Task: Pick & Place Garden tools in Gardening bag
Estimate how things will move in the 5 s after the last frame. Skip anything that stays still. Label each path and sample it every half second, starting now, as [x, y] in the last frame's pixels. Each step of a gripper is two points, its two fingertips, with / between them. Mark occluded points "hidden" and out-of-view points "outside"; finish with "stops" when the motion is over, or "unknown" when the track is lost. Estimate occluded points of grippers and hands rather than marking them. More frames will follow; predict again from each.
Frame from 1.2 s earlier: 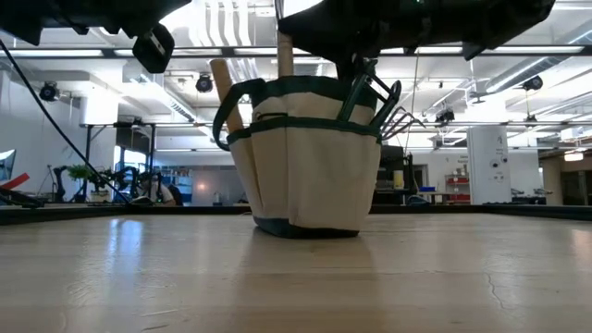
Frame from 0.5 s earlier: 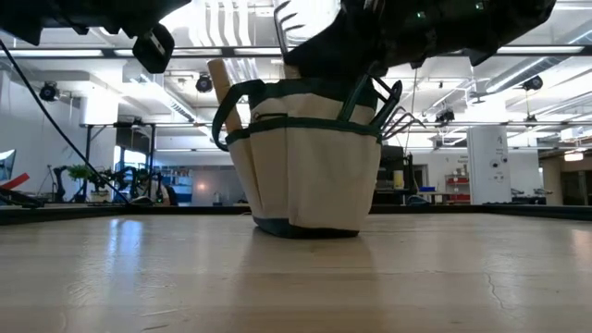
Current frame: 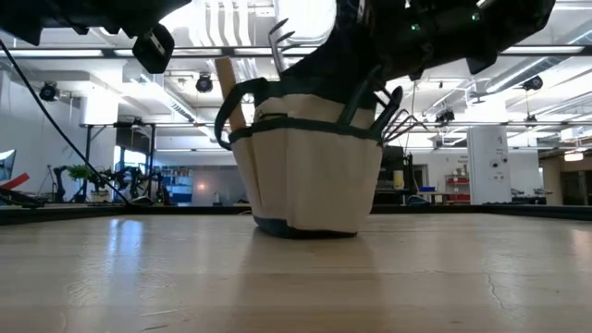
hand rake with wooden handle: [289, 92] [282, 105] [282, 135] [281, 143] stops
robot's left gripper: [191, 0]/outside [191, 1]/outside [191, 1]/outside [191, 2]/[190, 0] [191, 2]/outside [191, 2]/[190, 0] [191, 3]/[190, 1] outside [176, 22]/[175, 21] [140, 12]/[139, 11] [132, 41]/[131, 40]
robot's right gripper: [283, 85]/[284, 89] [273, 99]/[274, 103] [270, 98]/[274, 108] [281, 84]/[286, 96] [314, 54]/[314, 67] [368, 5]/[365, 16] outside outside outside outside [531, 12]/[531, 12]

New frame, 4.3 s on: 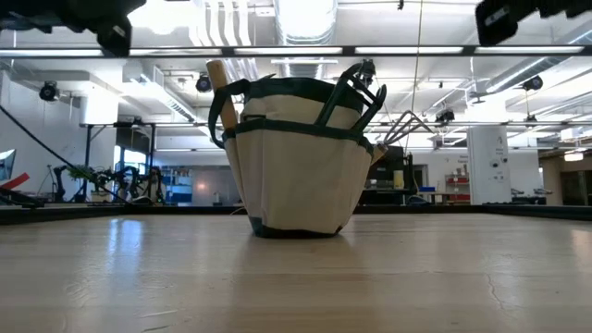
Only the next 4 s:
robot's left gripper: [152, 8]/[151, 7] [130, 21]/[129, 20] [134, 97]/[133, 97] [132, 108]/[131, 108] [137, 114]/[136, 114] stops
robot's right gripper: outside outside [527, 42]/[527, 42] [482, 85]/[482, 85] [482, 87]/[482, 87] [485, 84]/[485, 85] [486, 95]/[486, 95] stops

